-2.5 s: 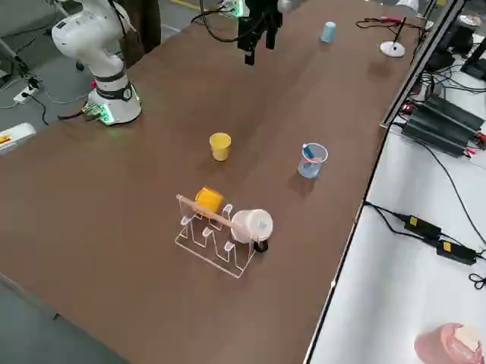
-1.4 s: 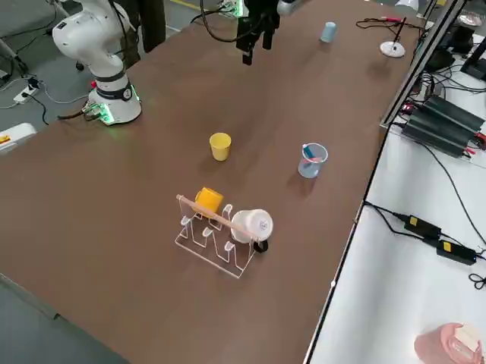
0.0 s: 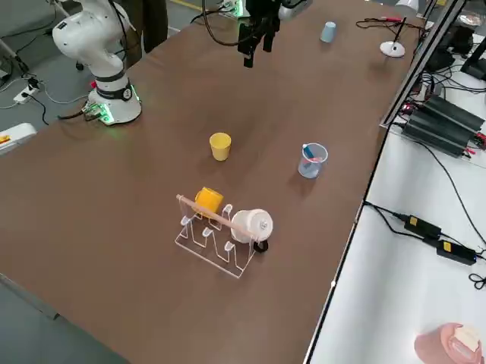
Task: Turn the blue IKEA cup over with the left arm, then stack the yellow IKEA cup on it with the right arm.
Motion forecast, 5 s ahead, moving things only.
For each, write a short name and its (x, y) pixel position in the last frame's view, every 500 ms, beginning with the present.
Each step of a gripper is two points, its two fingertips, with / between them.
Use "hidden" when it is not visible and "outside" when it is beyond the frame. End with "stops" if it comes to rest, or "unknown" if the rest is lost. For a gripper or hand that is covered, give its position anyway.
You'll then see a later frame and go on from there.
light blue plastic cup: (328, 32) (328, 32) (328, 32) (328, 32) (328, 32) (328, 32) (328, 32) (329, 31) (332, 29) (339, 20) (348, 9)
robot's left gripper: outside outside/(350, 0) (331, 7)/(343, 16) (326, 18)/(339, 26) (325, 25)/(338, 31) (324, 28)/(336, 35) (320, 32)/(332, 39) (321, 34)/(330, 39) (323, 33)/(332, 38) (338, 11)/(348, 16) (342, 10)/(353, 14)
robot's right gripper: (248, 65)/(266, 51) (248, 65)/(266, 51) (248, 65)/(266, 51) (248, 65)/(266, 51) (248, 65)/(266, 51) (250, 74)/(266, 60) (256, 91)/(271, 76) (238, 94)/(253, 79) (220, 107)/(234, 93) (215, 118)/(228, 104) (204, 119)/(217, 105)

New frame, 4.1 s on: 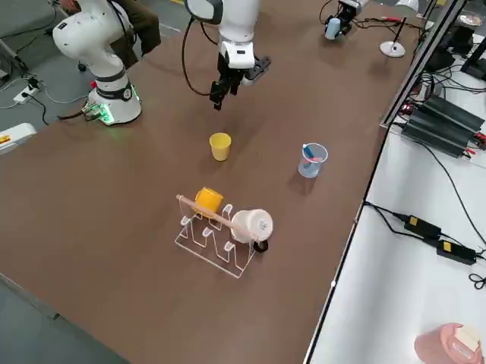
light blue plastic cup: (333, 28) (341, 17) (349, 7) (340, 14) (331, 21) (322, 28) (309, 45) (300, 52) (291, 59) (288, 63) (286, 66)
robot's left gripper: (325, 31)/(335, 36) (340, 8)/(350, 14) (342, 11)/(353, 15) (338, 14)/(351, 17) (334, 21)/(347, 22) (323, 31)/(334, 33) (311, 48)/(318, 52) (298, 52)/(306, 54) (293, 58)/(298, 62) (292, 62)/(297, 66) (290, 64)/(295, 68)
robot's right gripper: (218, 108)/(233, 94) (213, 119)/(227, 105) (203, 120)/(216, 106) (207, 129)/(219, 115) (205, 147)/(218, 133) (206, 151)/(219, 136) (208, 152)/(220, 137) (210, 156)/(221, 141) (210, 159)/(220, 146) (214, 157)/(215, 156) (214, 156)/(215, 155)

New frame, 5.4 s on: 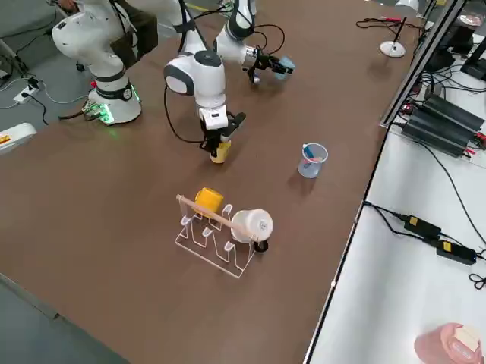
yellow plastic cup: (220, 149) (226, 142) (232, 135) (237, 129) (243, 121) (260, 99) (276, 79) (292, 59) (296, 60) (293, 61) (290, 61)
robot's left gripper: (288, 66)/(292, 71) (287, 66)/(292, 71) (287, 65)/(291, 71) (286, 63)/(292, 68) (290, 38)/(298, 40) (321, 11)/(336, 6) outside outside outside outside outside
robot's right gripper: (215, 156)/(216, 155) (217, 153)/(217, 153) (224, 143)/(225, 142) (231, 136)/(232, 135) (233, 130)/(234, 130) (251, 110)/(251, 109) (276, 71)/(276, 71) (288, 60)/(289, 60) (291, 66)/(292, 66) (286, 62)/(287, 61) (283, 60)/(284, 60)

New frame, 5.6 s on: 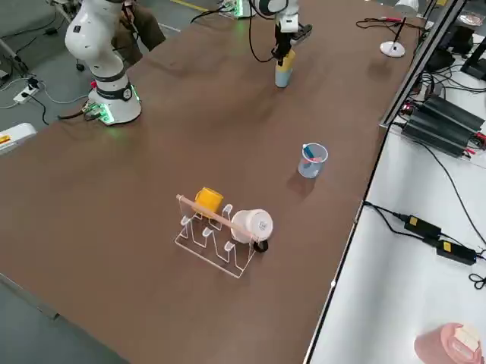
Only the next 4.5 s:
yellow plastic cup: (286, 60) (286, 62) (285, 67) (284, 71) stops
robot's right gripper: (281, 65)/(282, 65) (281, 66)/(283, 64) (278, 66)/(287, 60) (284, 74)/(297, 65) (288, 91)/(298, 80) (283, 118)/(291, 106) (271, 118)/(281, 104) (247, 79)/(264, 66) (230, 33)/(253, 22) (231, 49)/(255, 38)

